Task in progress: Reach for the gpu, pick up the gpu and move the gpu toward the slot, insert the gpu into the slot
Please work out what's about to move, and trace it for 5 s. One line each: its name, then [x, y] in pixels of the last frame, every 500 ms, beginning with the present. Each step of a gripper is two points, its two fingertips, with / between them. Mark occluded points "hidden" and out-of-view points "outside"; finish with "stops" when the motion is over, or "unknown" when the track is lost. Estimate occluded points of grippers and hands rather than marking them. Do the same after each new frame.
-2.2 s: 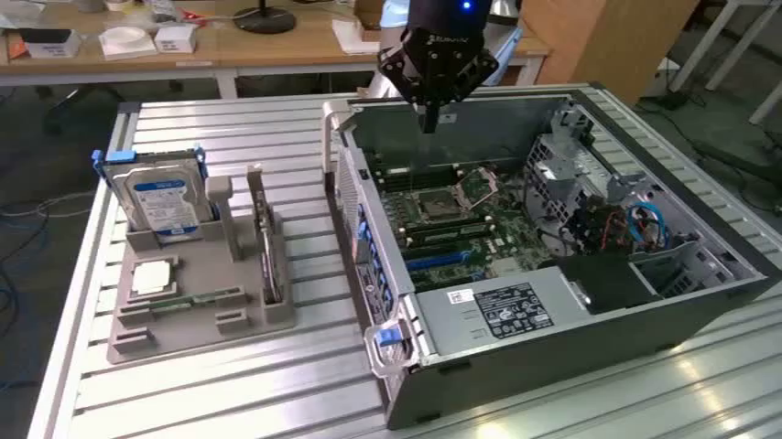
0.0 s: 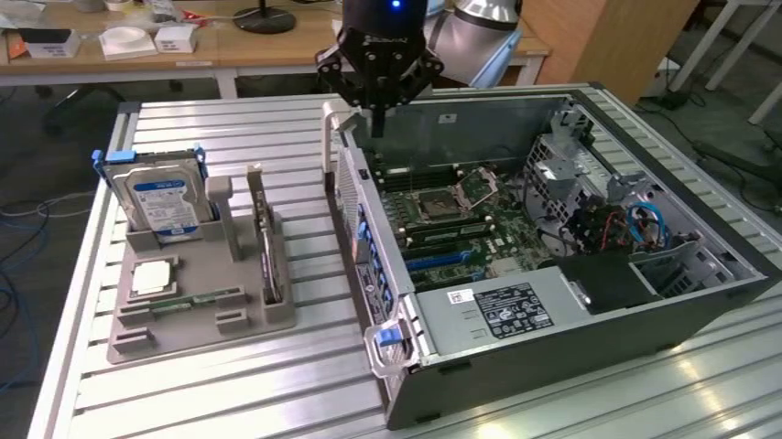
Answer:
gripper: [375, 136]/[375, 136] [356, 138]/[356, 138] [337, 139]/[337, 139] [318, 141]/[318, 141] [300, 143]/[300, 143] [281, 145]/[281, 145] [263, 146]/[263, 146] [246, 148]/[246, 148] [238, 149]/[238, 149] stops

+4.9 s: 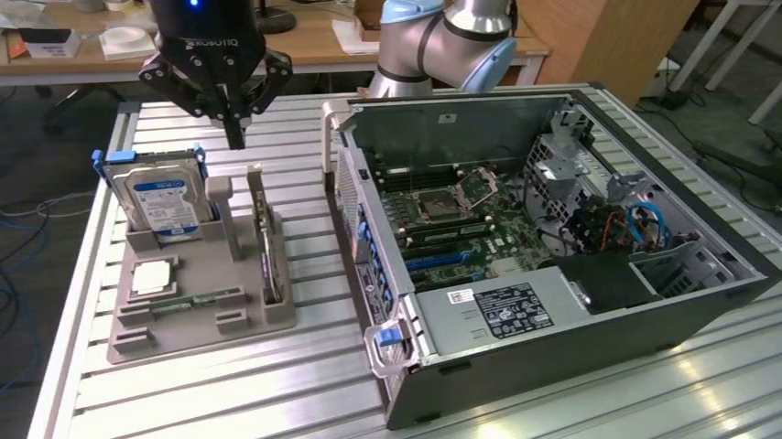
gripper: [238, 149]/[238, 149] [239, 149]/[238, 149] [242, 149]/[235, 149] [247, 149]/[229, 150] [258, 146]/[217, 149] [264, 145]/[211, 148] [265, 144]/[209, 149] [264, 147]/[209, 154] [265, 155]/[210, 162] [266, 167]/[212, 174] [268, 179]/[214, 187]

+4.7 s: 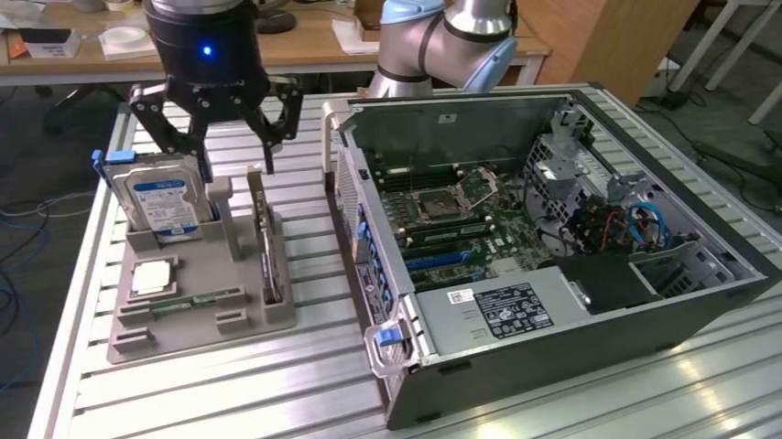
gripper: [267, 172]/[212, 179] [269, 183]/[214, 191] [270, 192]/[216, 201] [271, 202]/[218, 210] [273, 210]/[219, 219] [274, 219]/[221, 228] [275, 227]/[223, 236] [278, 234]/[226, 243] [282, 238]/[232, 247] [284, 243]/[234, 252] [285, 243]/[236, 252]

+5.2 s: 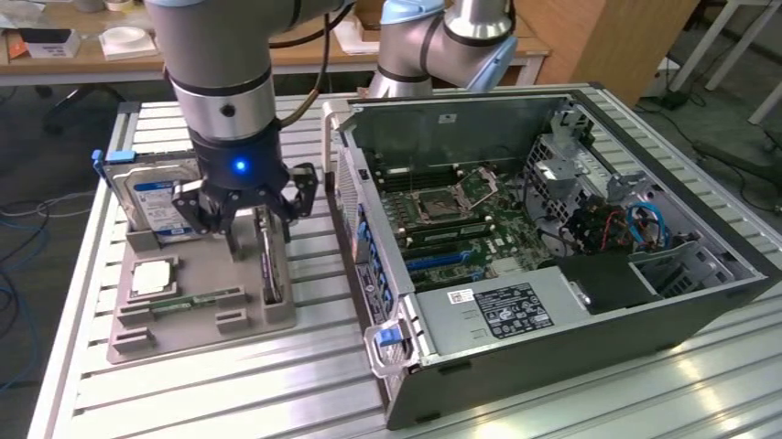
gripper: [285, 241]/[237, 250] [284, 239]/[238, 248] [285, 240]/[239, 249] [285, 245]/[240, 253] [285, 249]/[240, 255] [285, 251]/[240, 257] [287, 254]/[242, 260] [287, 254]/[242, 260] [285, 255]/[245, 260] stops

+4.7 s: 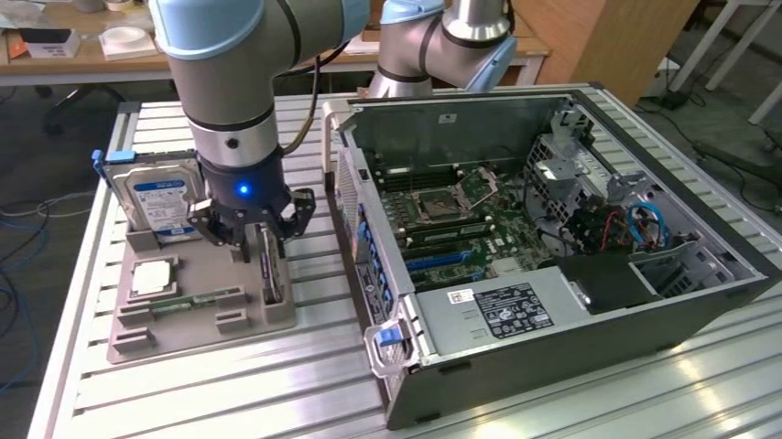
graphics card: [265, 238] [265, 238] [265, 238] [265, 238] [265, 238] [264, 238] [264, 238] [263, 235] [262, 230] [260, 220] [257, 209]
gripper: [281, 256]/[249, 260] [280, 256]/[250, 260] [278, 256]/[254, 260] [278, 256]/[254, 260] [276, 257]/[256, 260] [273, 257]/[260, 260] [273, 257]/[260, 260] [273, 257]/[260, 259] [271, 248]/[258, 250] [269, 237]/[255, 239] [267, 224]/[253, 226]

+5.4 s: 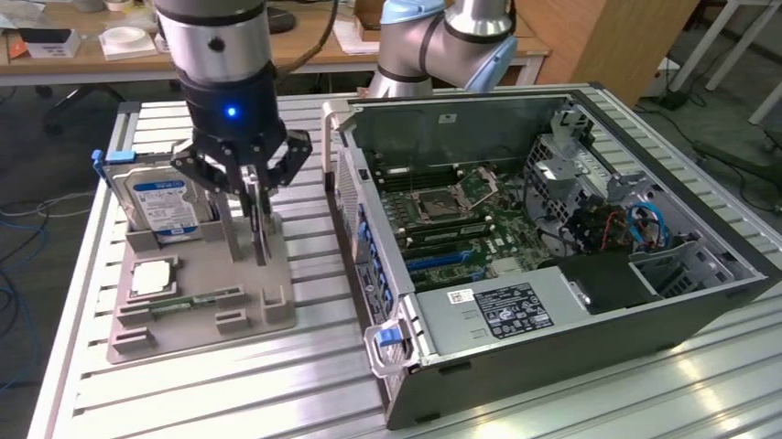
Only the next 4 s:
graphics card: [255, 199] [253, 186] [250, 172] [248, 159] [244, 142] [243, 127] [252, 120] [267, 116] [286, 115]
gripper: [265, 214]/[250, 216] [263, 200]/[248, 202] [260, 185]/[244, 187] [258, 169]/[241, 171] [255, 152]/[238, 154] [251, 134]/[234, 135] [256, 126]/[238, 128] [274, 125]/[257, 126] [292, 123]/[275, 125]

